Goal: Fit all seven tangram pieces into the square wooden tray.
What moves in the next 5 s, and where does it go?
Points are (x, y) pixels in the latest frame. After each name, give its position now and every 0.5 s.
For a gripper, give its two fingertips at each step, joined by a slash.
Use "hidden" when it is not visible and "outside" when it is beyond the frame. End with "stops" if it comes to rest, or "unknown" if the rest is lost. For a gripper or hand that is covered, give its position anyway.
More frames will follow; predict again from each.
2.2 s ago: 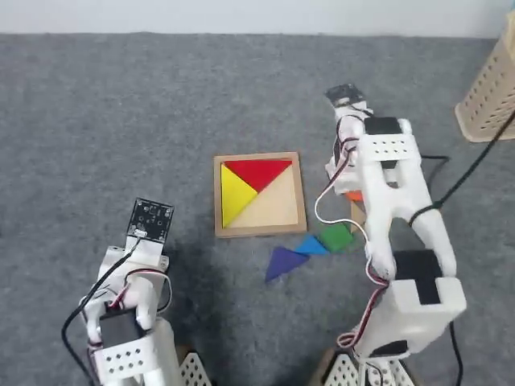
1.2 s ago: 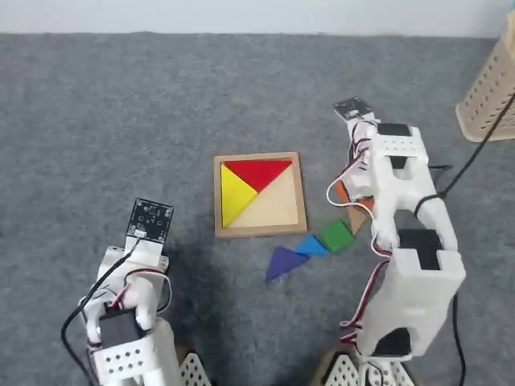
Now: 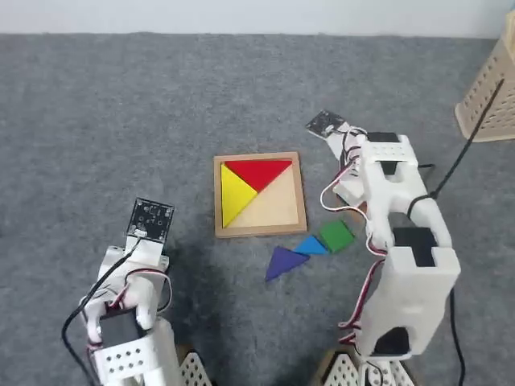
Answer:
orange parallelogram: (352, 203) (328, 182) (299, 180) (284, 191) (285, 188) (285, 185) (286, 184) hidden hidden hidden hidden
right gripper: (346, 207)/(360, 196) (321, 183)/(338, 177) (290, 180)/(307, 175) (274, 186)/(292, 181) (272, 182)/(292, 177) (273, 182)/(293, 176) (277, 184)/(293, 178) (268, 195)/(283, 188) (250, 214)/(265, 204) (245, 210)/(259, 200) (292, 206)/(307, 199)

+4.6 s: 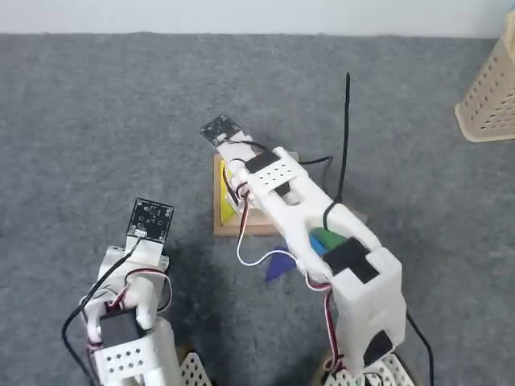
small brown triangle: (356, 220) (356, 220) (357, 220) (357, 222) (352, 222) (347, 222) (342, 224) (337, 226) (337, 227) (356, 222) (366, 219)
green square: (336, 236) (336, 236) (336, 236) (335, 236) (333, 236) (330, 236) (326, 236) (321, 240) stops
small light blue triangle: (311, 247) (311, 247) (311, 247) (311, 247) (310, 247) (309, 247) (306, 249) (301, 251) stops
right gripper: (245, 210)/(259, 200) (304, 205)/(319, 198) (348, 206)/(363, 202) (358, 219)/(372, 215) (351, 223)/(365, 218) (346, 223)/(360, 218) (339, 226)/(353, 220) (333, 229)/(346, 222) (335, 228)/(349, 221) (352, 222)/(366, 218) (361, 218)/(375, 215)

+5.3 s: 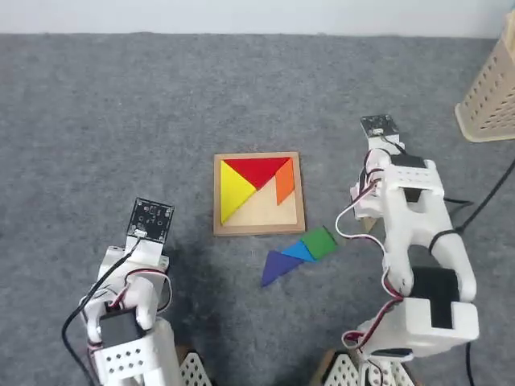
small brown triangle: (368, 219) (370, 218) (373, 218) hidden hidden (345, 188) (322, 188) (283, 188) (271, 189) (268, 193) (267, 194)
right gripper: (362, 217)/(376, 214) (365, 213)/(382, 210) (370, 206)/(391, 205) (362, 217)/(384, 212) (359, 218)/(378, 213) (344, 199)/(361, 195) (312, 186)/(330, 182) (273, 185)/(290, 181) (258, 186)/(275, 181) (255, 190)/(274, 184) (255, 194)/(273, 188)

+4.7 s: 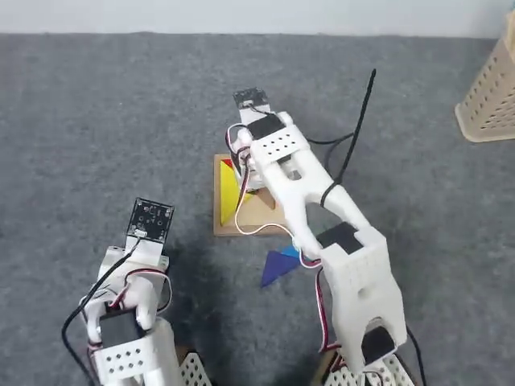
right gripper: (255, 191)/(274, 184) (254, 197)/(272, 190) (261, 189)/(278, 183) (274, 188)/(294, 180) (320, 255)/(339, 243) (315, 249)/(335, 237) (314, 253)/(334, 241) (314, 255)/(333, 244) (313, 258)/(332, 246) (318, 251)/(338, 240) (319, 249)/(339, 239)

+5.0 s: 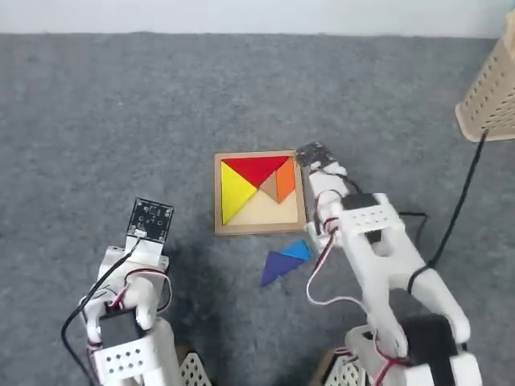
right gripper: (319, 249)/(339, 239) (315, 252)/(335, 241) (315, 250)/(335, 238) (307, 247)/(326, 235) (288, 235)/(307, 223) (267, 220)/(286, 209) (255, 211)/(275, 200) (257, 211)/(277, 199) (286, 249)/(305, 236) (292, 259)/(310, 245) (292, 259)/(308, 246)

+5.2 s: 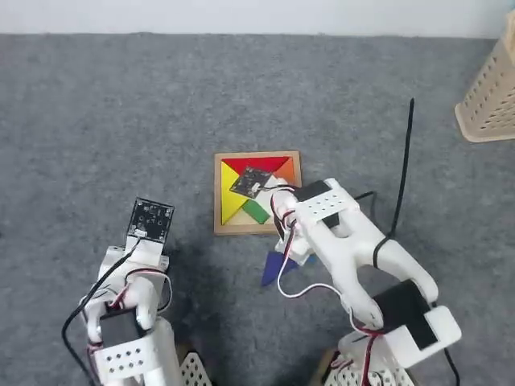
small light blue triangle: (301, 253) hidden hidden hidden hidden hidden hidden (242, 218) (242, 218) hidden hidden
right gripper: (293, 259)/(308, 247) (294, 273)/(307, 259) (305, 253)/(319, 240) (279, 244)/(290, 230) (253, 235)/(261, 219) (238, 231)/(243, 213) (239, 225)/(243, 207) (243, 211)/(250, 193) (251, 230)/(263, 213) (258, 278)/(269, 259) (261, 285)/(270, 265)

